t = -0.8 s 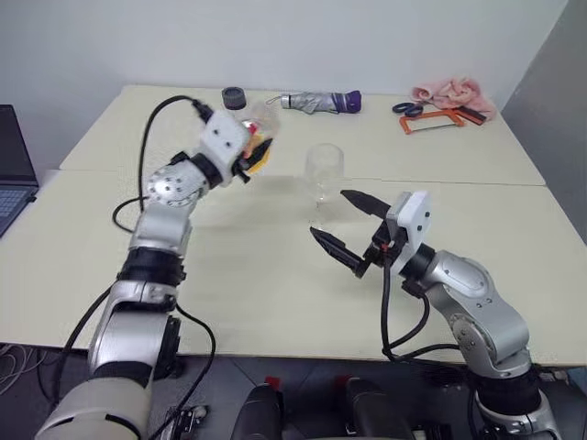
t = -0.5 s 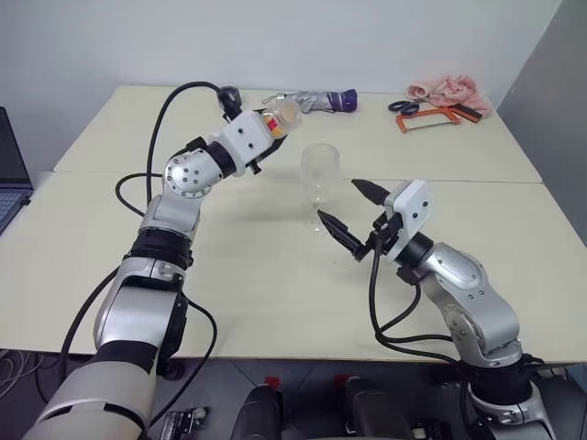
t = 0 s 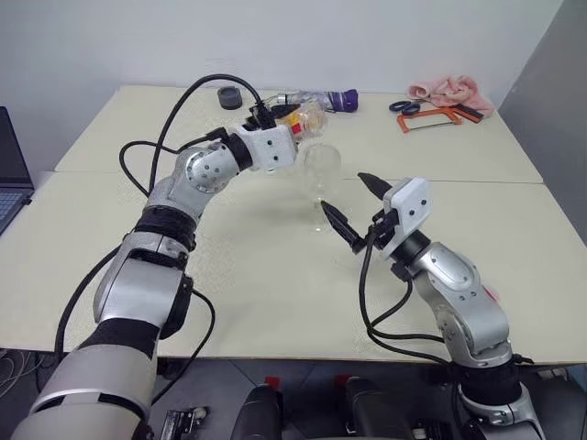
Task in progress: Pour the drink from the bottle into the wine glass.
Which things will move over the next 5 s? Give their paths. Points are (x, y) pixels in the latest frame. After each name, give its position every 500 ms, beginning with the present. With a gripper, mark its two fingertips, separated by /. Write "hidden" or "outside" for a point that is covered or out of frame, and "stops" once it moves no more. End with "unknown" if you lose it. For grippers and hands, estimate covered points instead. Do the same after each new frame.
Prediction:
clear plastic bottle of orange drink: (289, 121) (293, 112) (290, 107) (288, 105) (286, 105) (284, 102) (283, 99) stops
left gripper: (301, 104)/(297, 137) (308, 97)/(299, 129) (305, 92)/(297, 125) (304, 91)/(295, 124) (302, 93)/(294, 126) (300, 90)/(292, 123) stops
right gripper: (321, 201)/(358, 173) (324, 204)/(360, 179) (325, 203)/(362, 178) (324, 203)/(361, 180) (320, 208)/(357, 183) (318, 212)/(355, 185) (318, 214)/(355, 188) (317, 216)/(355, 189) (316, 216)/(354, 190) stops

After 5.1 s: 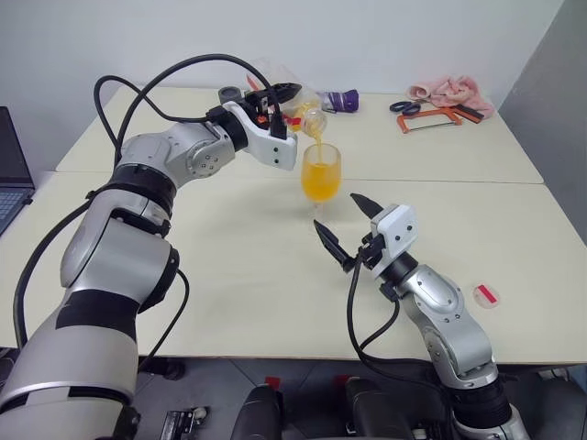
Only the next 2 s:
clear plastic bottle of orange drink: (284, 95) (291, 89) (263, 113) (195, 171) (182, 185)
left gripper: (302, 86)/(293, 118) (303, 73)/(298, 106) (255, 96)/(277, 121) (174, 163)/(207, 164) (160, 178)/(194, 177)
right gripper: (314, 219)/(350, 193) (314, 219)/(350, 193) (305, 225)/(340, 195) (284, 240)/(312, 201) (276, 245)/(302, 203)

